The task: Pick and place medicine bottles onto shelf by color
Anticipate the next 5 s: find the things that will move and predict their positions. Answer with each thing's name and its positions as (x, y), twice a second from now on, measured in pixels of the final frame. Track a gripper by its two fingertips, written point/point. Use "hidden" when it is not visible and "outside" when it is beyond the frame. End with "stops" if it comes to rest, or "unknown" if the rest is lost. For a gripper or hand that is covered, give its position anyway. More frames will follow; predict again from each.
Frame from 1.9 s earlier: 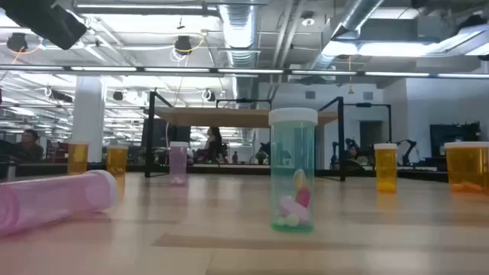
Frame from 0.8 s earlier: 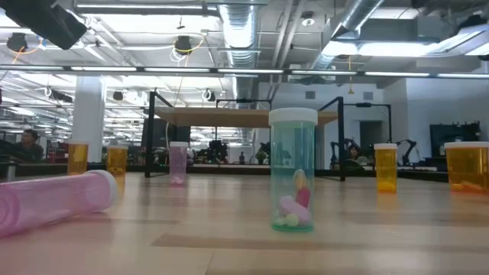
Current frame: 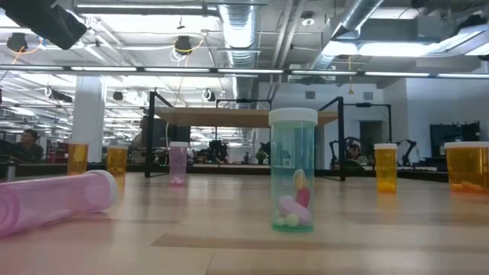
robot's left gripper: (72, 45)/(72, 45) (72, 45)/(72, 45) (73, 46)/(73, 46) (77, 48)/(77, 48) (86, 39)/(86, 39) outside outside outside outside outside outside
robot's right gripper: outside outside outside outside outside outside outside (378, 32)/(379, 35) (409, 87)/(417, 90) (387, 107)/(400, 106) (389, 128)/(404, 126)

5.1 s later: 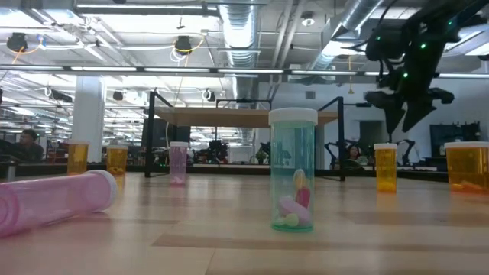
teal pill bottle with white cap: hidden hidden hidden hidden hidden (322, 65) (308, 82) (300, 102) (298, 108) (297, 111) hidden
robot's right gripper: (387, 133)/(403, 132) (381, 149)/(397, 148) (381, 159)/(396, 158) (385, 160)/(394, 159) (370, 128)/(379, 128) (329, 58)/(336, 61) (301, 75)/(306, 76) (295, 100)/(300, 101) (293, 102)/(298, 103) (293, 105)/(298, 106) (291, 107)/(299, 108)

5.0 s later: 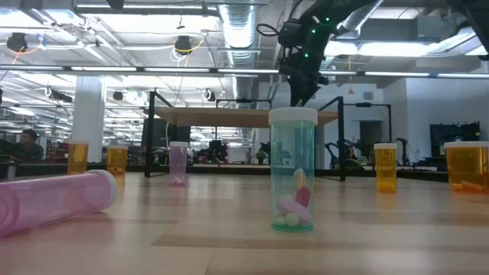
robot's left gripper: outside outside outside outside (180, 21)/(180, 21) outside outside (177, 8)/(177, 8) (191, 14)/(191, 11) outside outside
robot's right gripper: (291, 107)/(299, 108) (299, 89)/(309, 91) (305, 28)/(312, 36) (328, 41)/(330, 55) (367, 80)/(364, 93) (382, 123)/(378, 127) (379, 105)/(375, 112) (372, 41)/(364, 61) (412, 20)/(394, 54) outside/(448, 14) outside

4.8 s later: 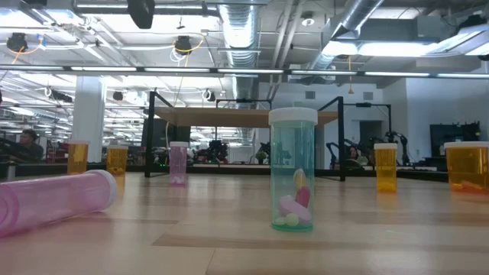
robot's right gripper: outside outside outside outside outside/(474, 67) (455, 82)/(448, 102) outside outside outside outside outside

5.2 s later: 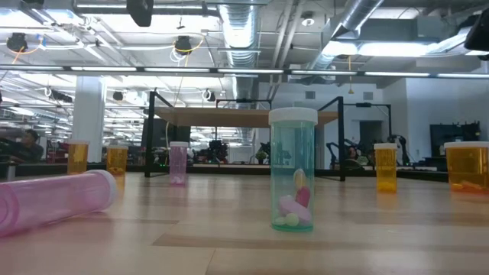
teal pill bottle with white cap: hidden hidden hidden hidden hidden hidden hidden hidden (296, 59) (298, 72) (299, 86)
robot's right gripper: outside outside outside outside outside outside (487, 65)/(466, 83) (310, 21)/(311, 30) (299, 50)/(303, 54) (319, 56)/(324, 60) (306, 71)/(312, 74)

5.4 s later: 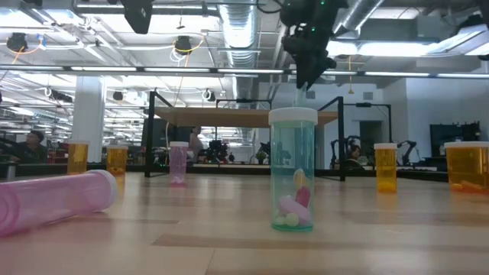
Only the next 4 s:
robot's right gripper: (298, 90)/(304, 92) (298, 98)/(304, 100) (296, 97)/(304, 100) (297, 98)/(305, 100) (298, 97)/(304, 99) (306, 99)/(310, 98) (302, 97)/(306, 97) stops

